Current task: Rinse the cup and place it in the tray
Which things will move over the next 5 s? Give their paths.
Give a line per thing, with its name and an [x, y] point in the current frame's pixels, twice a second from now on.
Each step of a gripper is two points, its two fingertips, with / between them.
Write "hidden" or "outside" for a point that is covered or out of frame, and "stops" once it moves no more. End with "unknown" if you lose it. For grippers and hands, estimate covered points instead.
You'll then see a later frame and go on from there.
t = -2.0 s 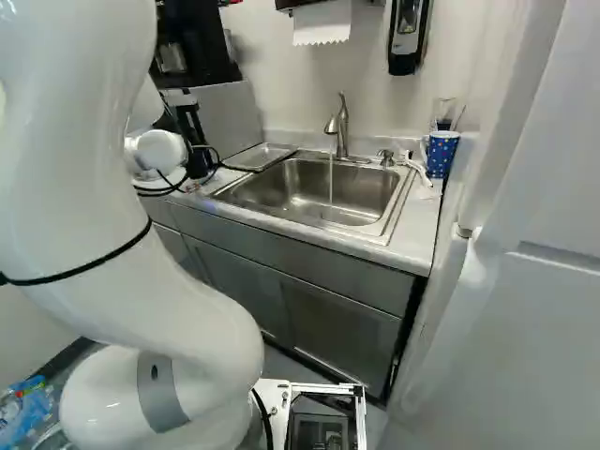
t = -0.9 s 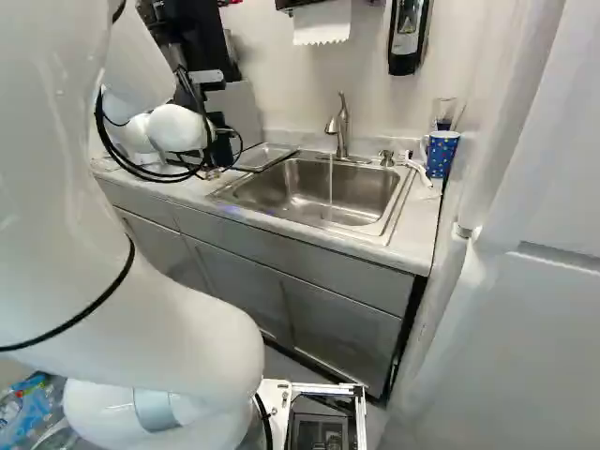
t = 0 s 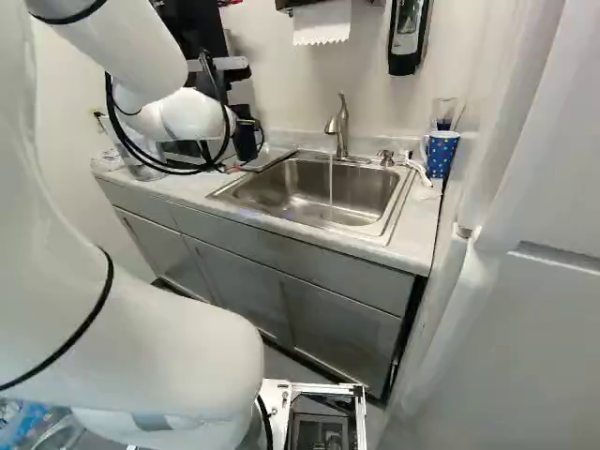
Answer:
dark blue cup: [244, 132] [259, 134] [273, 142] [287, 152] [300, 161] [311, 171] [325, 175] [328, 174] [330, 170] stops
black robot gripper: [232, 125]/[255, 125] [247, 126]/[271, 126] [261, 135]/[285, 135] [275, 144]/[299, 145] [288, 154]/[312, 155] [299, 163]/[323, 164] [313, 168]/[337, 169] [316, 167]/[339, 168] [318, 164]/[342, 165] stops

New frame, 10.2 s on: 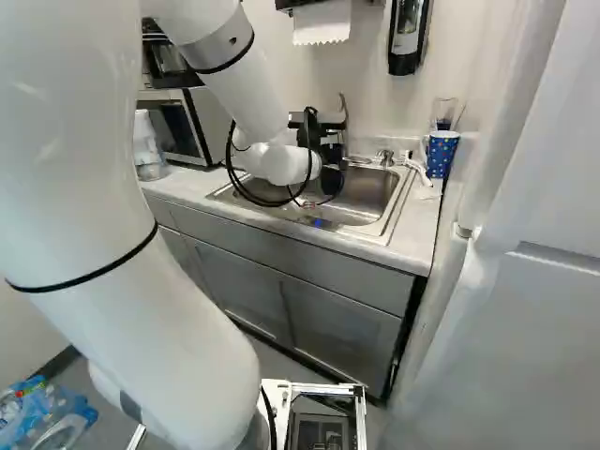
dark blue cup: [331, 170] [331, 170] [330, 170] [317, 168] [303, 166] [292, 158] [284, 150] [279, 141] [276, 134] [276, 129] [276, 128]
black robot gripper: [319, 163]/[342, 164] [319, 163]/[342, 164] [318, 163]/[341, 164] [305, 162]/[328, 163] [291, 160]/[314, 161] [280, 152]/[303, 153] [272, 143]/[296, 144] [267, 134]/[292, 135] [264, 126]/[289, 130] [265, 120]/[287, 130] [267, 117]/[286, 133]

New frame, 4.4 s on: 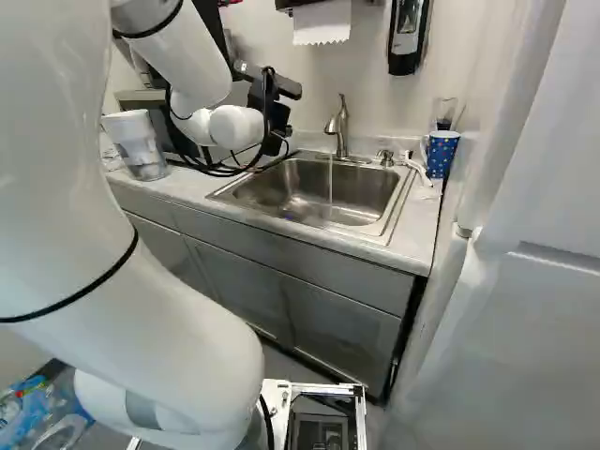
black robot gripper: [264, 121]/[288, 129] [267, 118]/[286, 132] [270, 115]/[284, 135] [275, 115]/[282, 136] [277, 115]/[280, 138] stops

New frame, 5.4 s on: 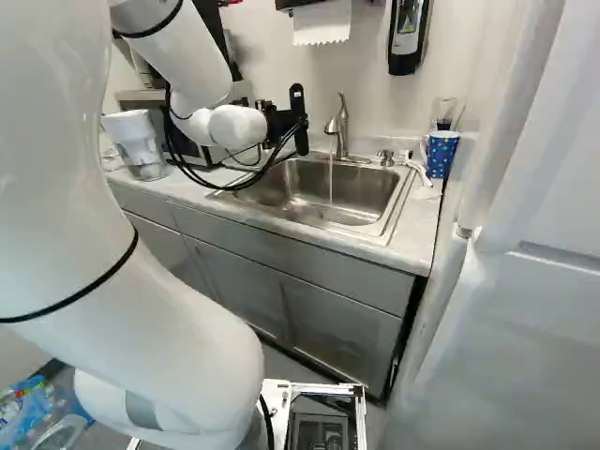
dark blue cup: [277, 127] [276, 127] [276, 127] [276, 128] [276, 129] [276, 129] [275, 129] [272, 128] [267, 124] [261, 127] [257, 132]
black robot gripper: [277, 114]/[280, 138] [275, 114]/[282, 136] [271, 115]/[284, 135] [268, 117]/[286, 133] [265, 120]/[287, 130] [264, 122]/[288, 126] [263, 123]/[287, 123] [260, 121]/[285, 121] [255, 118]/[278, 118] [250, 121]/[272, 121] [247, 127]/[267, 127]

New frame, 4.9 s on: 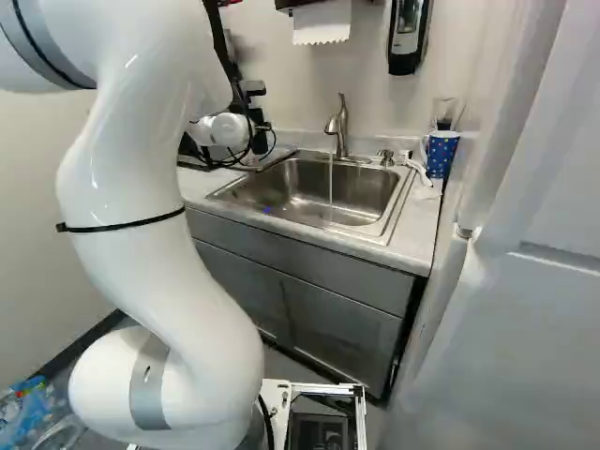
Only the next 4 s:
dark blue cup: [257, 131] [258, 137] [258, 140] stops
black robot gripper: [247, 126]/[267, 126] [247, 131]/[268, 131] [247, 134]/[268, 134] [247, 137]/[268, 137] [247, 138]/[270, 138] [244, 136]/[272, 136] [239, 132]/[275, 132] [237, 125]/[275, 125] [236, 115]/[274, 115]

